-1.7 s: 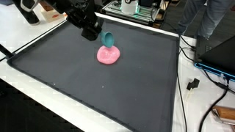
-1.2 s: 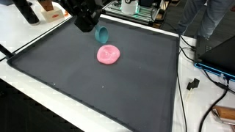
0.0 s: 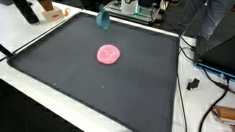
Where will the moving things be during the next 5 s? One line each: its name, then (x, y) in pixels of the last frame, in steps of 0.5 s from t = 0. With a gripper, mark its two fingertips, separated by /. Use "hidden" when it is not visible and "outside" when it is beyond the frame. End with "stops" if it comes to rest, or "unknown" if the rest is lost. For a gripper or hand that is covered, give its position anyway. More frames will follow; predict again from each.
teal measuring scoop: (103, 18) (103, 19) (107, 19) (110, 19) (114, 20) (115, 27) (114, 36) (112, 45) (111, 51) (110, 52) (109, 52)
gripper: (91, 3)/(102, 3) (91, 4)/(102, 4) (91, 4)/(102, 4) (98, 6)/(109, 3) (101, 12)/(110, 5) (101, 22)/(108, 15) (102, 32)/(108, 25) (100, 42)/(105, 37) (100, 48)/(106, 43) (98, 49)/(103, 45) (96, 49)/(102, 45)

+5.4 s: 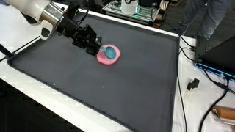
teal measuring scoop: (108, 52) (107, 52) (107, 52) (108, 52) (108, 52) (107, 46) (106, 40) (101, 35) (97, 35) (94, 35) (81, 34)
gripper: (95, 50)/(101, 46) (94, 50)/(99, 47) (94, 50)/(99, 47) (95, 50)/(99, 47) (96, 49)/(101, 46) (96, 46)/(102, 43) (94, 35)/(102, 31) (89, 26)/(100, 24) (87, 24)/(99, 24) (84, 24)/(96, 25) (73, 22)/(85, 28)

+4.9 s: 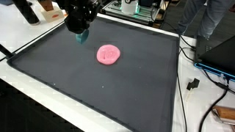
teal measuring scoop: (82, 34) (75, 34) (71, 34) hidden hidden hidden hidden hidden hidden hidden (89, 37)
gripper: (74, 22)/(86, 27) (71, 23)/(80, 31) (74, 26)/(81, 36) (81, 25)/(87, 34) (85, 27)/(91, 35) (86, 29)/(92, 38) (87, 33)/(93, 41) (89, 35)/(95, 42) (89, 37)/(96, 44) (87, 35)/(95, 41) (84, 28)/(93, 34)

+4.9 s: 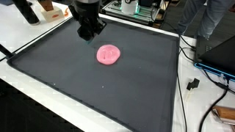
teal measuring scoop: (89, 37) (93, 35) (97, 33) (102, 31) (108, 29) (113, 32) (116, 34) (118, 36) (119, 38) (118, 43) (115, 49)
gripper: (84, 29)/(93, 35) (84, 24)/(94, 28) (85, 24)/(95, 23) (88, 22)/(96, 19) (93, 22)/(101, 18) (98, 28)/(105, 22) (102, 31)/(108, 26) (104, 34)/(110, 28) (105, 36)/(111, 30) (104, 40)/(109, 34) (102, 45)/(107, 41)

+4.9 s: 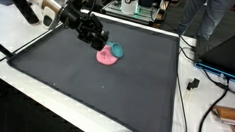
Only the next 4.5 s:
teal measuring scoop: (115, 49) (115, 51) (115, 50) (113, 49) (108, 45) (102, 41) (99, 38) (98, 35) stops
gripper: (102, 45)/(107, 40) (102, 47)/(108, 43) (103, 47)/(108, 43) (100, 45)/(106, 40) (96, 38)/(102, 34) (90, 32)/(98, 30) (88, 27)/(97, 27) (88, 22)/(97, 23) stops

